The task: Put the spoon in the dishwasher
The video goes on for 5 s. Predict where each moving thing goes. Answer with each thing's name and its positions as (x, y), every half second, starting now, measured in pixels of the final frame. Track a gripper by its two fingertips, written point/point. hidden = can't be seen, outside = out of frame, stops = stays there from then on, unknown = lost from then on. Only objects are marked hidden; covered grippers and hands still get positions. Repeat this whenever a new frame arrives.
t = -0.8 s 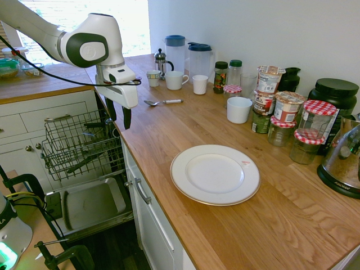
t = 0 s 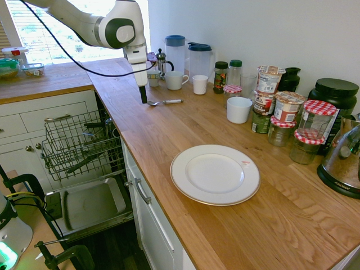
metal spoon with white handle: (163, 102) (163, 102) (163, 102) (163, 102) (163, 102) (163, 103) (157, 96) (132, 84) (101, 88) (82, 105) (72, 118)
gripper: (145, 102)/(142, 94) (157, 100)/(157, 92) (162, 105)/(162, 98) (161, 106)/(161, 99) (161, 106)/(161, 100) (161, 105)/(161, 102) (159, 101)/(159, 101) (131, 82)/(131, 82) (94, 87)/(94, 86) (76, 105)/(76, 105) (69, 119)/(69, 118)

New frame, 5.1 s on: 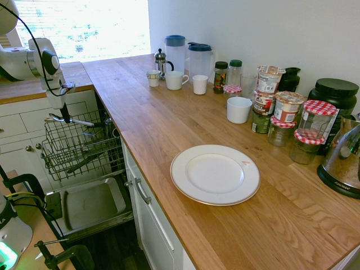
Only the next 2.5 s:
metal spoon with white handle: (71, 120) (70, 135) (75, 148) (84, 156) (89, 168) (89, 168)
gripper: (68, 121)/(68, 120) (67, 136)/(67, 136) (72, 152)/(72, 152) (80, 156)/(80, 156) (81, 157)/(81, 155) (76, 145)/(76, 141)

